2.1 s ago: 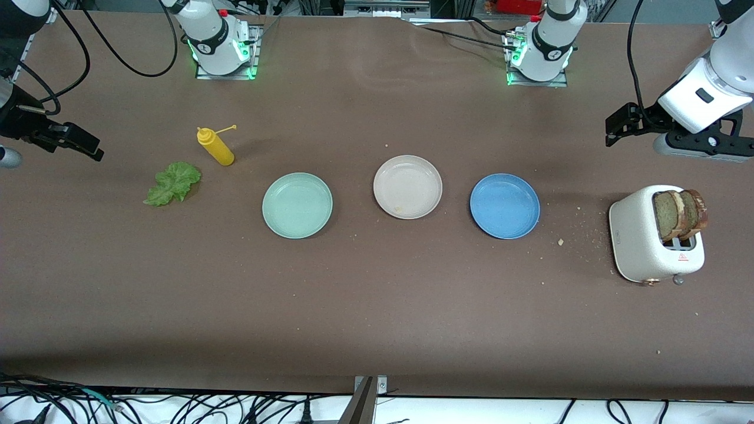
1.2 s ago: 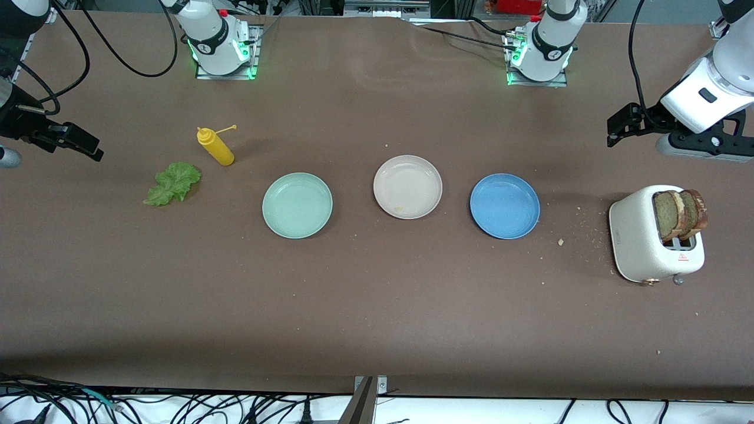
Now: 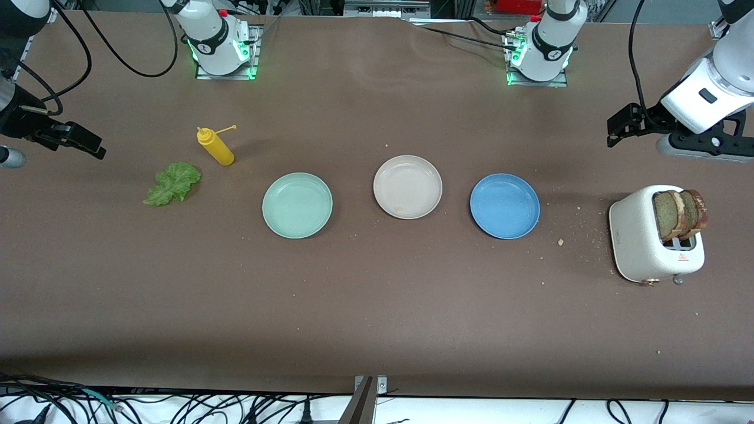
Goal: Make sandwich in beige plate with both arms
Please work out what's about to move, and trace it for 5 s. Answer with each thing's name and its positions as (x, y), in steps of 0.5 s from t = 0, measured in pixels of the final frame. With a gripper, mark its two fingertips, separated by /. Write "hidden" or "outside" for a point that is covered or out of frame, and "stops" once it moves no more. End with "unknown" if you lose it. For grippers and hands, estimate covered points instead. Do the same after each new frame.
robot's left gripper: (611, 142)/(658, 148) (611, 142)/(658, 148) (611, 142)/(658, 148) (611, 142)/(658, 148) (611, 142)/(658, 148) (611, 142)/(658, 148) (611, 143)/(658, 148) (609, 147)/(655, 152) (624, 158)/(669, 160) (648, 192)/(692, 196) (649, 210)/(691, 214)

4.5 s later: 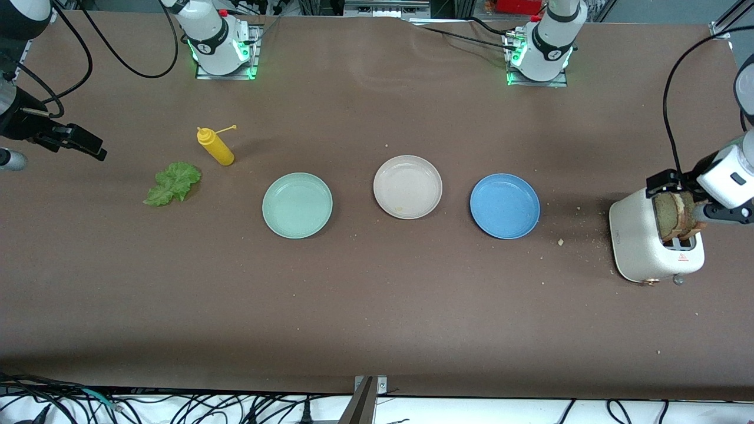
bread slice: (664, 218) (664, 218) (664, 218) (665, 217) (666, 215) (673, 208) (649, 196) (551, 181) (461, 172) (419, 176) (405, 183)
robot's left gripper: (649, 194)/(693, 198) (650, 210)/(691, 214) (652, 210)/(690, 212) (666, 207)/(677, 207) (673, 207)/(677, 207) (688, 194)/(692, 195) (669, 182)/(673, 182) (568, 172)/(571, 173) (472, 167)/(474, 168) (429, 175)/(431, 176) (417, 181)/(419, 182)
robot's right gripper: (60, 149)/(102, 157) (61, 149)/(103, 157) (61, 149)/(103, 157) (61, 149)/(103, 157) (61, 149)/(103, 158) (61, 150)/(103, 158) (61, 150)/(103, 158) (61, 151)/(103, 159) (61, 152)/(102, 161) (63, 157)/(103, 166) (67, 163)/(107, 171)

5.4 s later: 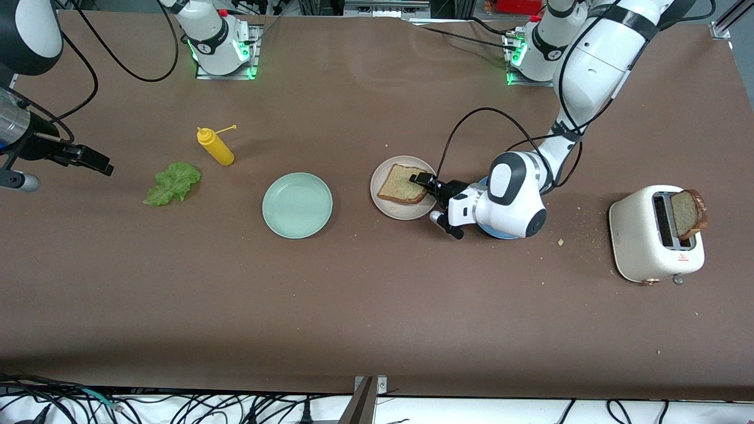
robot's left gripper: (412, 178)/(421, 186) (418, 181)/(435, 198) (458, 193)/(479, 213) (519, 193)/(551, 214) (579, 186)/(623, 202) (613, 163)/(660, 173) (619, 144)/(666, 151) (601, 138)/(646, 146) stops
robot's right gripper: (70, 163)/(109, 172) (71, 163)/(110, 172) (72, 166)/(114, 168) (82, 163)/(118, 148) (124, 157)/(140, 128) (148, 154)/(156, 121) (178, 155)/(181, 124) (193, 154)/(195, 124) (205, 156)/(207, 126) (214, 158)/(216, 129) (219, 160)/(221, 134)

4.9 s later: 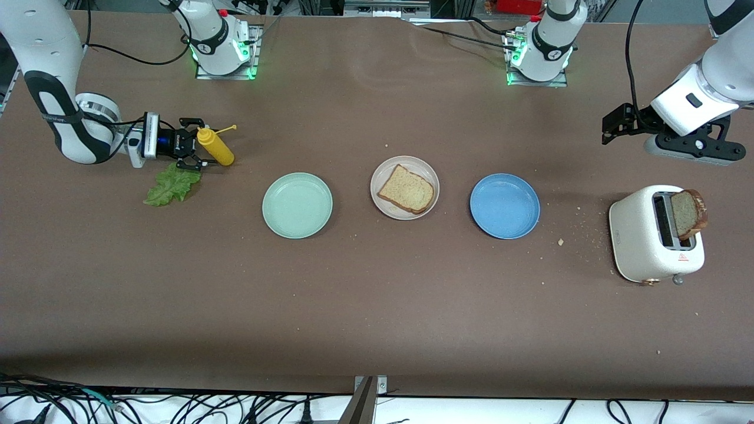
yellow mustard bottle: (216, 147) (216, 148) (208, 173) (216, 189) (254, 187) (292, 184) (319, 172) (334, 166) (344, 164) (348, 166) (317, 172)
robot's right gripper: (217, 160)/(219, 132) (222, 156)/(223, 143) (213, 179)/(214, 173) (220, 196)/(221, 194) (251, 205)/(252, 202) (288, 195)/(289, 193) (312, 181)/(313, 180) (332, 167)/(333, 166) (337, 169)/(338, 168) (343, 169)/(343, 169) (323, 179)/(324, 178)

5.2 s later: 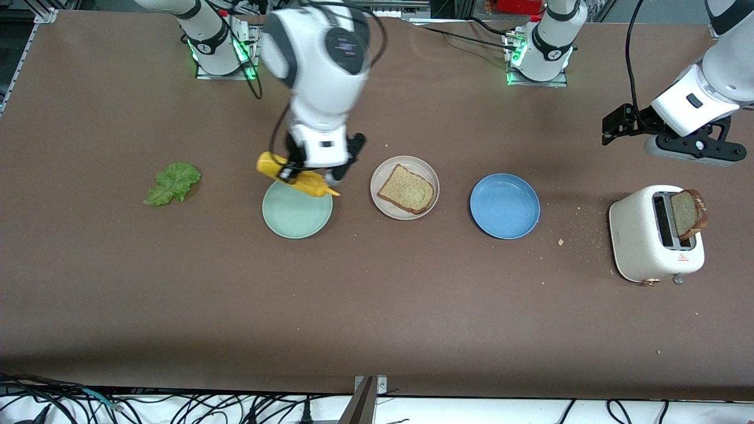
yellow mustard bottle: (295, 175) (250, 177) (205, 178) (205, 174) (201, 173) (199, 168) (205, 162) (218, 158) (227, 159) stops
robot's right gripper: (287, 181)/(288, 179) (219, 185)/(220, 182) (209, 183)/(210, 180) (210, 180)/(211, 177) (209, 177)/(209, 175) (207, 175)/(207, 172) (213, 163)/(213, 161) (224, 160)/(224, 158) (233, 165)/(233, 159) (220, 179)/(222, 151) (166, 192)/(172, 160)

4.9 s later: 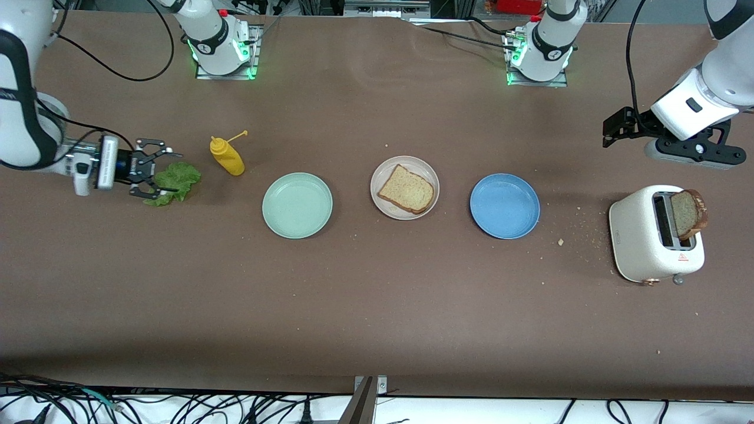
green lettuce leaf: (173, 184) (173, 184) (173, 184) (173, 184) (174, 183) (172, 181) (158, 185) (132, 186) (169, 184) (264, 185) (369, 188)
robot's left gripper: (606, 143)/(652, 151) (617, 147)/(663, 153) (619, 151)/(665, 157) (619, 151)/(665, 157) (618, 151)/(664, 157) (606, 150)/(652, 157) stops
robot's right gripper: (177, 189)/(182, 157) (115, 205)/(135, 182) (128, 199)/(156, 192) (147, 190)/(176, 188) (152, 186)/(178, 184) (163, 186)/(172, 185) (156, 192)/(158, 192) (120, 192)/(122, 192) (159, 192)/(161, 192) (253, 191)/(254, 192) (357, 192)/(358, 193)

